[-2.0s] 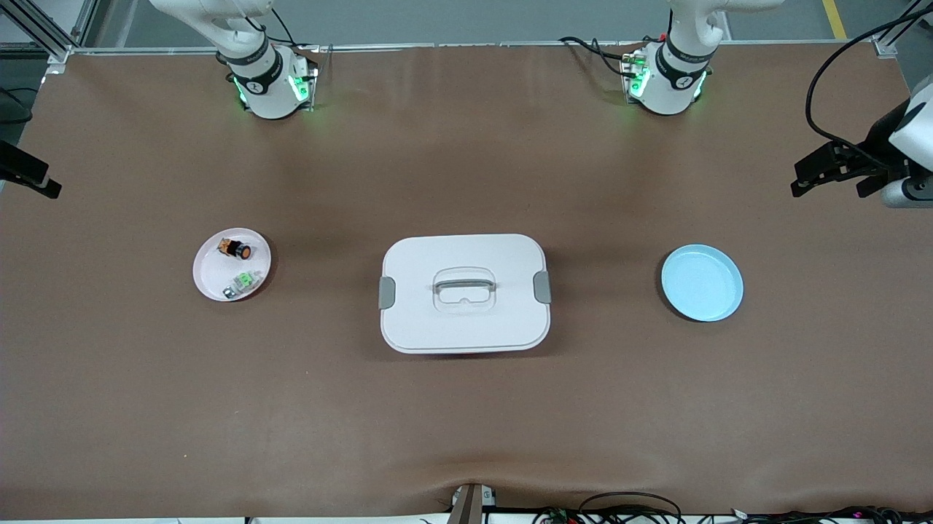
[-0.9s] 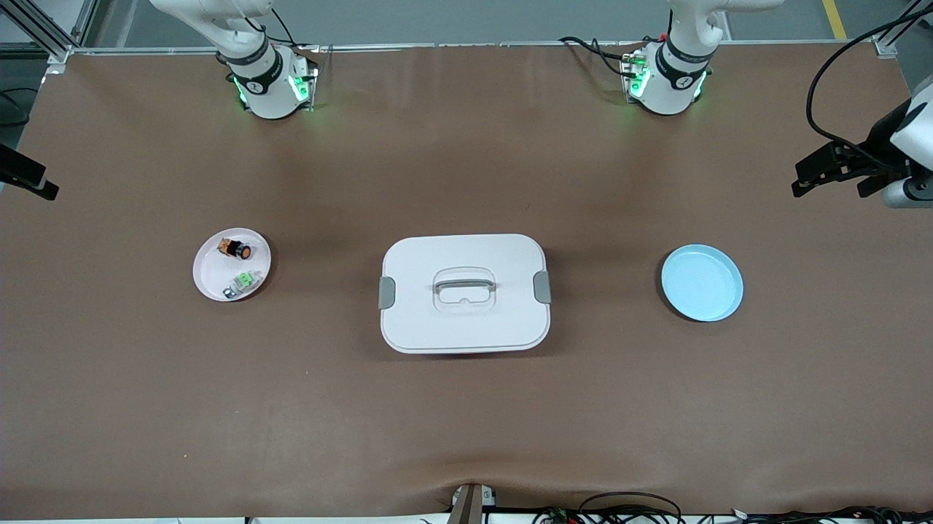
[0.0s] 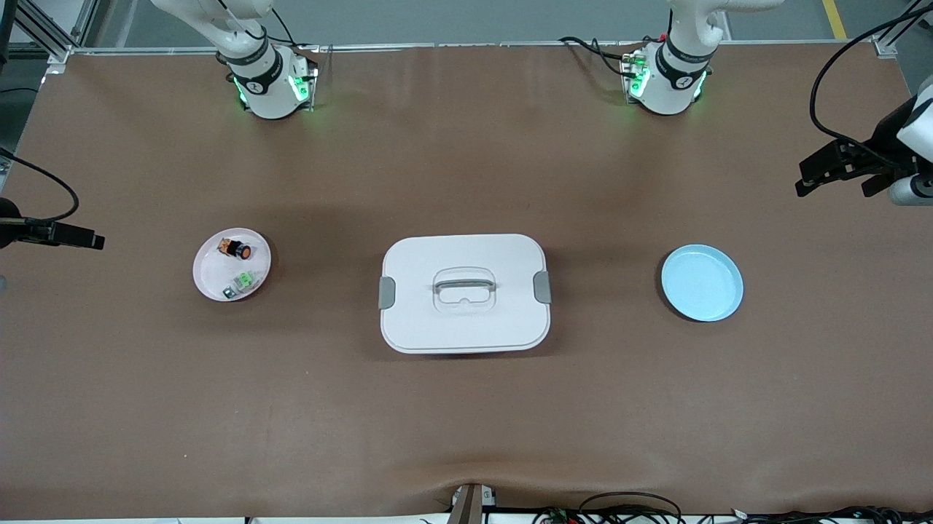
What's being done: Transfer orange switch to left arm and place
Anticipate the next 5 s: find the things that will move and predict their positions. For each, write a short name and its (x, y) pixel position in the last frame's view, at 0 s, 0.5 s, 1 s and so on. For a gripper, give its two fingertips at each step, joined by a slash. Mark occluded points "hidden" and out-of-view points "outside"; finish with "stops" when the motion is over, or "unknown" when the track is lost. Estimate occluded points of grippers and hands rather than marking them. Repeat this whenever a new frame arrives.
robot's right gripper: (50, 237)/(100, 243) (88, 262)/(133, 268) (127, 267)/(167, 273) (148, 261)/(184, 269) (164, 255)/(198, 264) (187, 251)/(220, 261) (195, 247)/(227, 257) (203, 246)/(235, 256) (206, 243)/(238, 253) (210, 243)/(242, 253) (217, 245)/(248, 254)

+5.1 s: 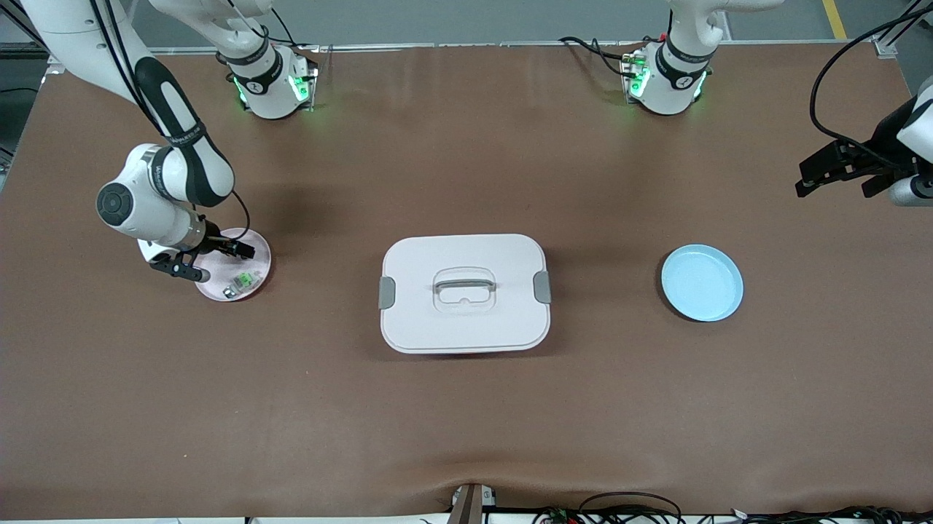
orange and black switch: (235, 249) (235, 249) (235, 249) (235, 249) (235, 249) (236, 249) (238, 248) (231, 247) (227, 247) (240, 250) (264, 248)
robot's left gripper: (801, 192)/(862, 192) (801, 192)/(862, 192) (801, 192)/(862, 192) (801, 192)/(862, 192) (801, 192)/(862, 192) (801, 192)/(862, 192) (798, 191)/(859, 192) (781, 186)/(835, 191) (728, 173)/(774, 185) (660, 185)/(704, 196) (607, 197)/(649, 203)
robot's right gripper: (217, 245)/(249, 254) (218, 245)/(249, 254) (219, 245)/(251, 254) (220, 245)/(251, 254) (226, 246)/(249, 254) (229, 245)/(251, 253) (228, 243)/(251, 251) (222, 241)/(245, 251) (222, 239)/(244, 252) (230, 239)/(251, 256) (257, 242)/(276, 263)

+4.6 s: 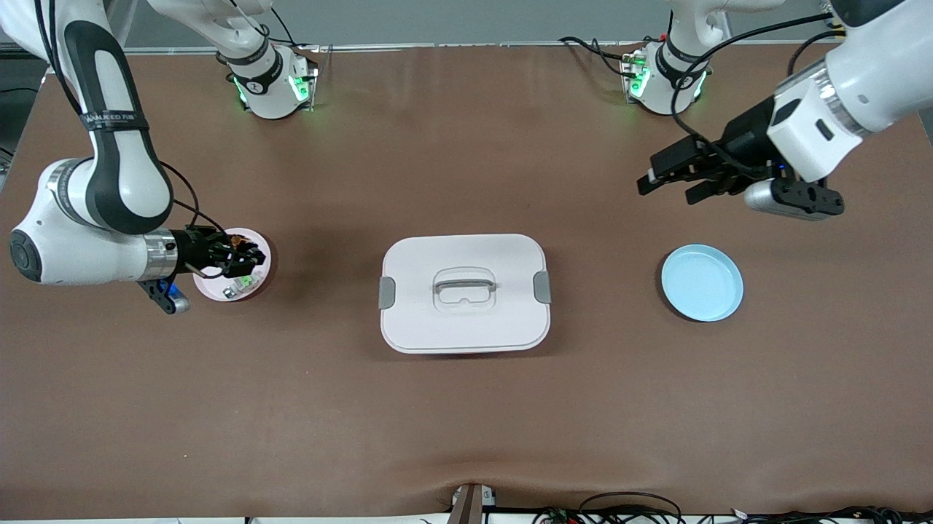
orange and black switch: (245, 250) (271, 247) (296, 244) (318, 239) (331, 231) (341, 223) (353, 216) (365, 212) (374, 214) (382, 218) (390, 222)
robot's left gripper: (642, 189)/(687, 198) (596, 201)/(638, 206) (564, 211)/(604, 211) (518, 218)/(559, 215) (476, 218)/(518, 216) (447, 221)/(489, 218) (421, 225)/(463, 224) (399, 227)/(440, 226) (381, 222)/(421, 222) (371, 219)/(412, 220) (368, 225)/(407, 225)
robot's right gripper: (240, 240)/(260, 258) (265, 241)/(284, 263) (290, 233)/(308, 260) (317, 225)/(333, 253) (332, 218)/(347, 248) (342, 207)/(356, 240) (353, 201)/(367, 235) (365, 197)/(379, 231) (375, 197)/(387, 232) (383, 208)/(394, 245) (393, 210)/(403, 248)

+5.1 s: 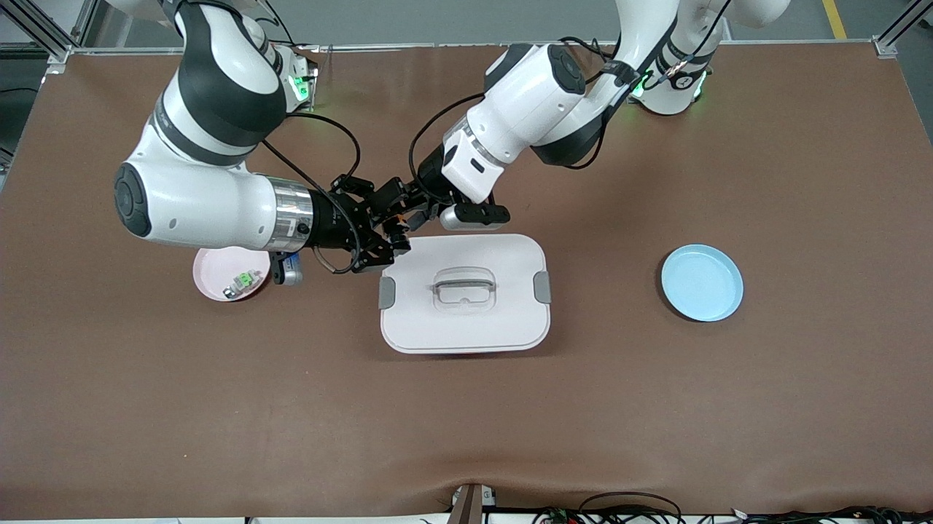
orange and black switch: (392, 223) (393, 225) (395, 227) (395, 227) (395, 227) (396, 228) (399, 229) (417, 228) (456, 217) (513, 204) (587, 192)
robot's left gripper: (368, 226)/(407, 226) (367, 227)/(407, 228) (371, 231)/(402, 231) (377, 233)/(391, 233) (377, 234)/(392, 234) (377, 234)/(391, 233) (380, 230)/(395, 230) (394, 226)/(409, 225) (429, 214)/(445, 213) (487, 197)/(504, 195) (559, 187)/(576, 184)
robot's right gripper: (397, 209)/(407, 247) (398, 210)/(409, 248) (398, 211)/(409, 249) (398, 211)/(409, 249) (398, 211)/(409, 251) (394, 208)/(408, 258) (396, 209)/(409, 259) (396, 212)/(410, 261) (381, 220)/(398, 267) (331, 231)/(351, 276) (299, 237)/(321, 279)

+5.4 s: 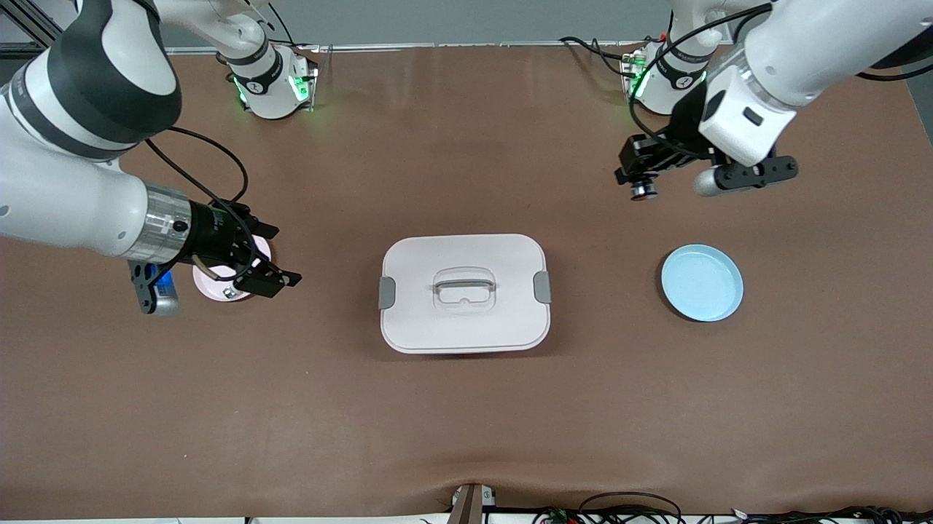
orange and black switch: (639, 183) (689, 193) (732, 215) (755, 237) (765, 242) (771, 244) (763, 255) (754, 267) (742, 272) (731, 271) (725, 269)
robot's left gripper: (619, 179)/(637, 176) (670, 190)/(688, 184) (724, 212)/(740, 203) (738, 242)/(751, 233) (752, 248)/(763, 238) (760, 252)/(768, 239) (756, 265)/(760, 251) (753, 280)/(753, 264) (740, 282)/(739, 267) (728, 279)/(728, 264) (723, 276)/(723, 261)
robot's right gripper: (276, 235)/(297, 279) (248, 232)/(270, 276) (233, 234)/(262, 272) (213, 238)/(250, 267) (166, 245)/(211, 262) (105, 249)/(154, 255) (61, 236)/(117, 242) (28, 215)/(87, 218) (4, 213)/(59, 207) outside/(47, 204) outside/(31, 204)

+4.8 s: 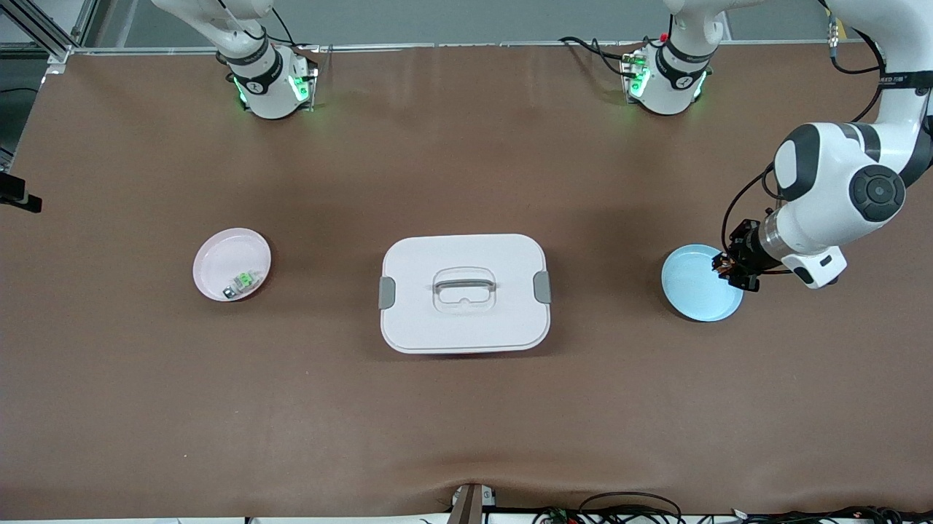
orange and black switch: (726, 269) (723, 269) (717, 274) (710, 279) (709, 281) stops
robot's left gripper: (724, 276)/(725, 261) (722, 276)/(723, 262) (715, 282)/(715, 268) (710, 287)/(710, 274) (708, 289)/(708, 275) (707, 290)/(706, 277) (705, 291)/(704, 277) (706, 295)/(706, 274) (710, 307)/(708, 270) (711, 310)/(707, 274) (715, 316)/(709, 279)
robot's right gripper: outside/(39, 206) outside/(28, 195) outside/(49, 182) outside/(67, 181) outside/(64, 183) outside/(64, 180) outside/(48, 178) outside/(52, 180) outside/(36, 167) outside/(69, 188) outside/(20, 177)

